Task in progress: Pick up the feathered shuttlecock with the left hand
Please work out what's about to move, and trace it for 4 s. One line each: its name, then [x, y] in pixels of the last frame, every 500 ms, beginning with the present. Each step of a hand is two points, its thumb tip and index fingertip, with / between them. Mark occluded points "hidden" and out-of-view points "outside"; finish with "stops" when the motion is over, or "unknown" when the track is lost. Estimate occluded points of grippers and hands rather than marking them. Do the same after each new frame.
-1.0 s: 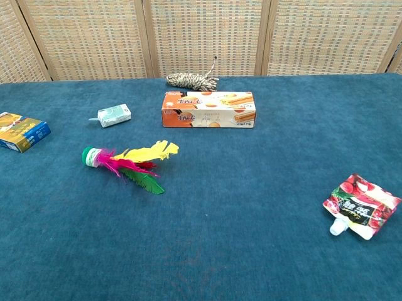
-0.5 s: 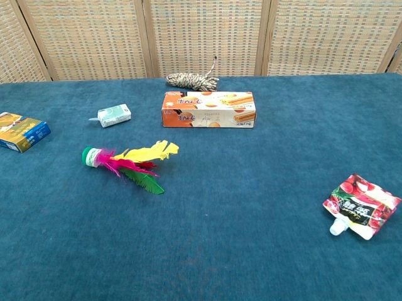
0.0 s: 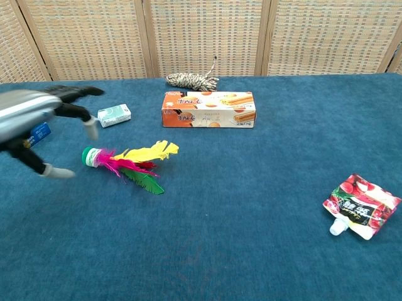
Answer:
colorful feathered shuttlecock: [128, 164] [128, 164] [128, 164] [128, 161] [125, 147] [117, 133] [112, 129] [98, 137] [92, 144]
left robot hand: [73, 174]/[95, 139] [131, 175]/[140, 155] [143, 175]/[149, 166] [146, 169]/[149, 164] [138, 146]/[139, 141] [122, 117]/[121, 112] [104, 110]/[105, 100] [85, 120]/[96, 92] outside

